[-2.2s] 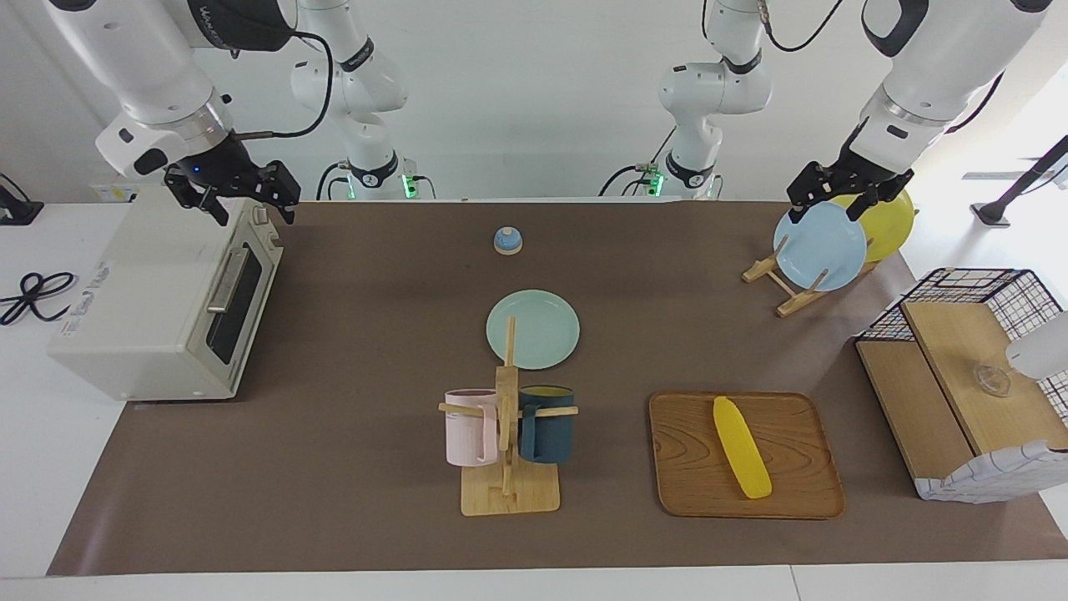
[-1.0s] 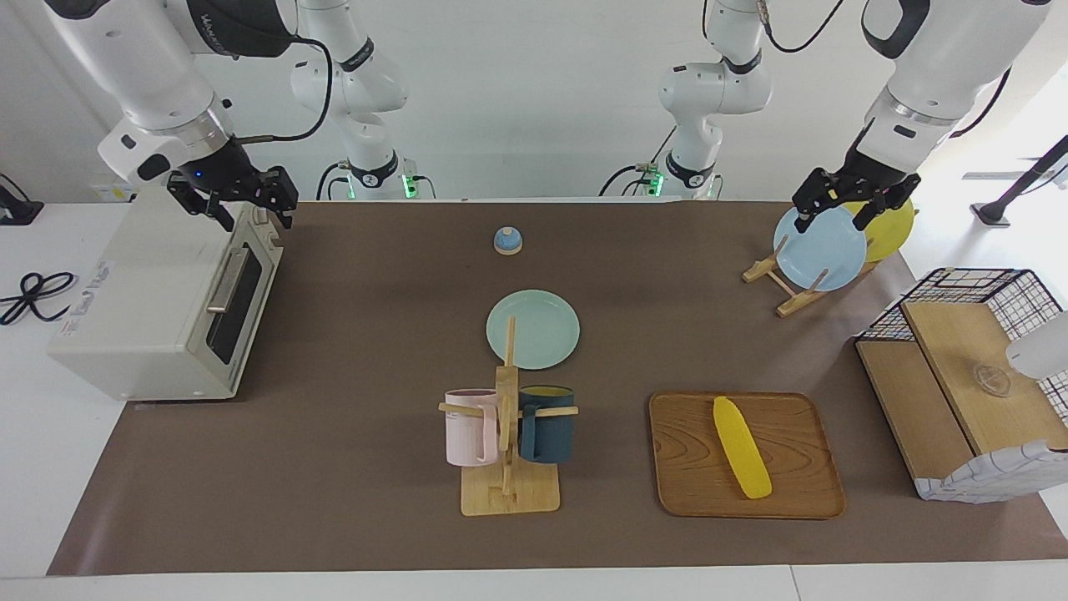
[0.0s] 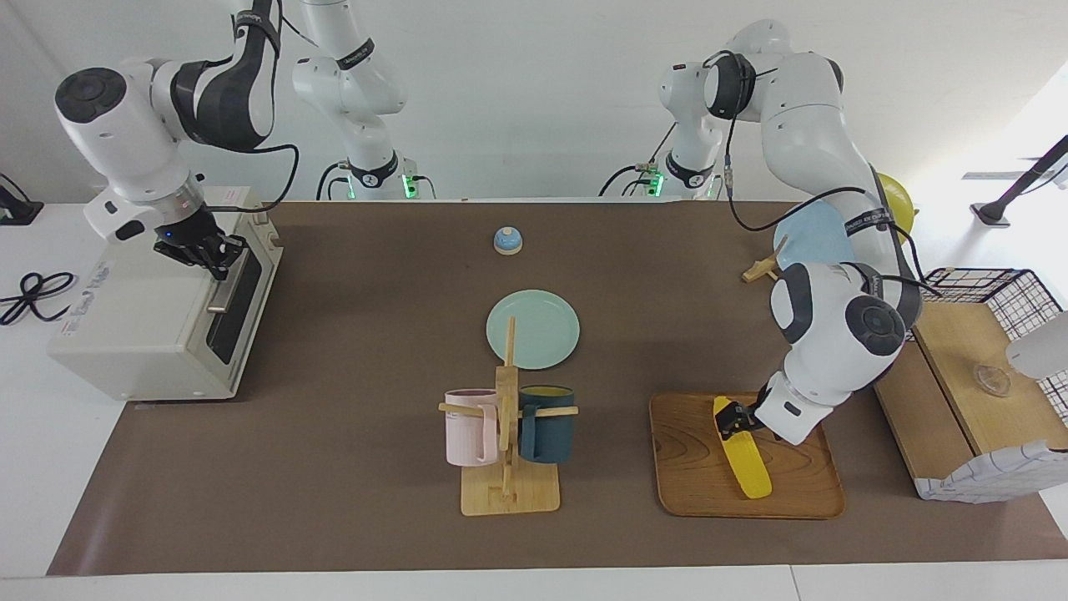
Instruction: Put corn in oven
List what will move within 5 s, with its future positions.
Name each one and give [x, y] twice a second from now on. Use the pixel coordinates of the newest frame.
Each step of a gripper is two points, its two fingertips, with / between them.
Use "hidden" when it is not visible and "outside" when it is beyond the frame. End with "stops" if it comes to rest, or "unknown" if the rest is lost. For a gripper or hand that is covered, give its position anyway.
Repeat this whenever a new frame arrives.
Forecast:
yellow corn cob: [741, 446] [741, 445] [739, 436] [692, 366] [595, 320] [547, 319] [535, 324] stops
oven door with glass window: [242, 300] [243, 300] [248, 301] [268, 306] [282, 318] [290, 325] stops
robot's left gripper: [731, 436]/[779, 434] [724, 454]/[772, 453] [730, 452]/[760, 452] [675, 368]/[705, 367] [560, 324]/[587, 325] [523, 329]/[549, 330] [520, 330]/[553, 332] [597, 325]/[644, 323] [748, 296]/[799, 293] [790, 233]/[845, 230] [787, 220]/[840, 217]
robot's right gripper: [221, 276]/[221, 276] [228, 281]/[229, 281] [249, 285]/[250, 285] [300, 303]/[300, 303] [330, 323]/[330, 323] [340, 337]/[341, 337] [358, 338]/[358, 338] [396, 336]/[404, 336] [525, 296]/[546, 298] [570, 329]/[593, 332] [568, 331]/[586, 333]

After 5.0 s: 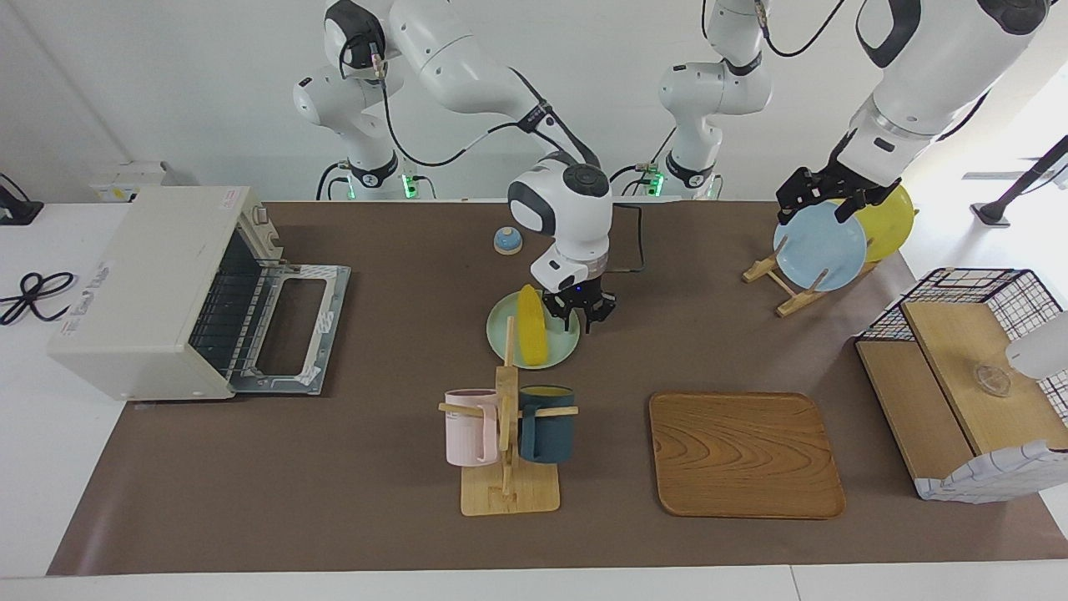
yellow corn cob: [532, 327] [532, 327] [526, 324] [494, 323] [376, 312] [309, 307] [264, 306] [220, 299] [220, 298] [242, 296] [240, 297]
light green plate: [532, 329] [532, 329] [521, 326] [500, 325] [386, 315] [319, 312] [274, 311] [232, 300] [229, 300] [236, 300] [240, 300]
robot's left gripper: [787, 221]/[840, 217] [790, 223]/[842, 218] [799, 223]/[851, 220] [801, 222]/[855, 219] [800, 216]/[854, 214] [802, 218]/[856, 215] [800, 228]/[854, 226] stops
robot's right gripper: [567, 330]/[588, 333] [574, 334]/[581, 335] [567, 329]/[569, 329] [509, 321]/[510, 322] [441, 318]/[443, 318] [348, 318]/[350, 318] [309, 317]/[310, 317] [275, 304]/[276, 304] [268, 309]/[283, 312] [281, 311]/[298, 314] [352, 324]/[353, 324]

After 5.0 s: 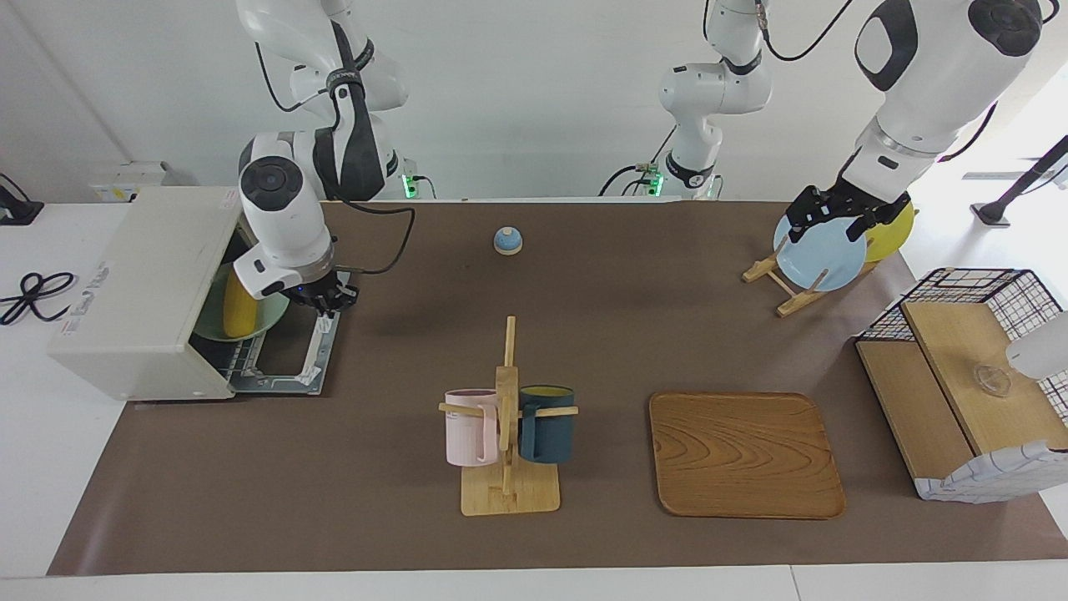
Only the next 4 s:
yellow corn cob: [240, 297] [240, 297] [240, 297] [231, 297] [210, 296] hidden hidden hidden hidden
light green plate: [240, 300] [240, 300] [240, 300] [231, 299] [214, 297] hidden hidden hidden hidden
oven door with glass window: [292, 327] [292, 327] [292, 327] [282, 319] [257, 303] [243, 300] stops
robot's right gripper: [346, 321]/[346, 321] [365, 331]/[366, 331] [344, 333]/[344, 333] [333, 322]/[334, 322] [249, 282]/[250, 282] [232, 270]/[239, 271] [240, 217]/[252, 218] [236, 215]/[295, 214] [233, 195]/[298, 195]

